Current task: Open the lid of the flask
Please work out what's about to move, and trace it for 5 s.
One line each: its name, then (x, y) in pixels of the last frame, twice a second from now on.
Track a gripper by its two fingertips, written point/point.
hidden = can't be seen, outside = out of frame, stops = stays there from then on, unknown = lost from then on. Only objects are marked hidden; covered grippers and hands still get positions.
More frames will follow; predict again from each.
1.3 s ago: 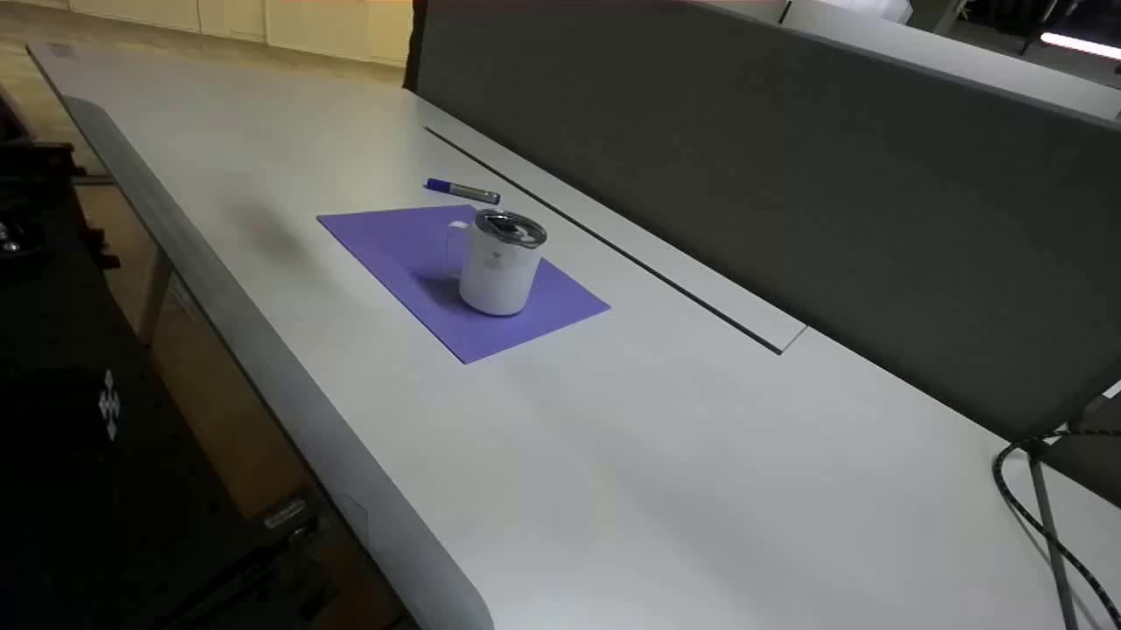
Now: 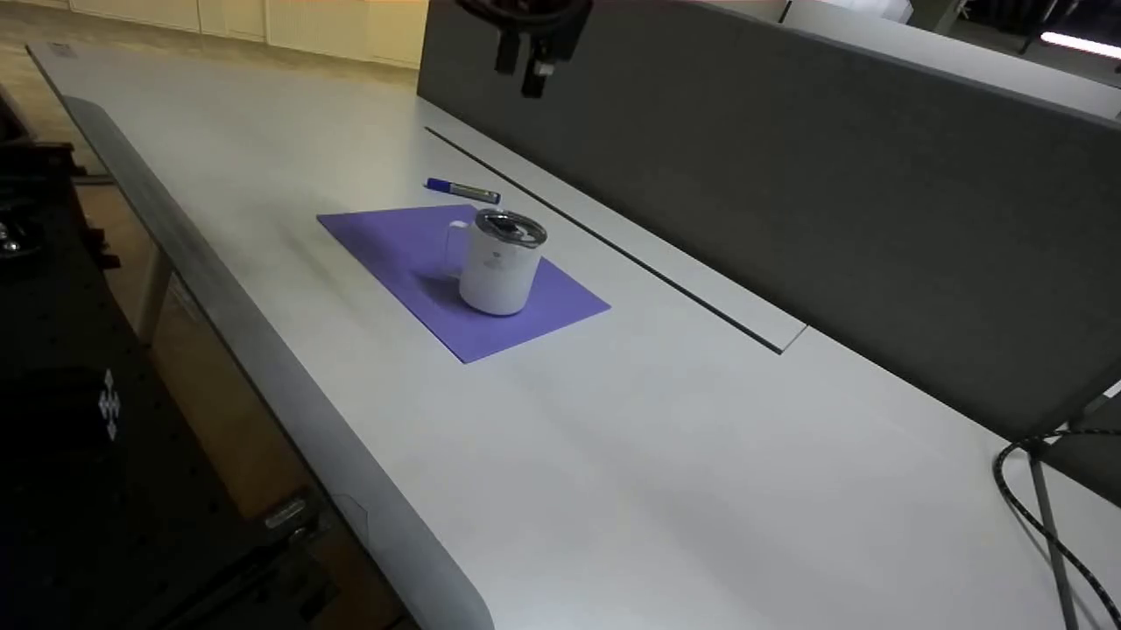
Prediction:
black robot gripper: (503, 72)/(531, 96) (490, 154)/(495, 161) (488, 185)/(486, 190) (504, 207)/(504, 212) (504, 213)/(504, 219) (504, 220)/(504, 226) (503, 226)/(503, 231) (506, 227)/(506, 233) (512, 227)/(512, 233) (525, 185)/(531, 192) (524, 137)/(547, 154)

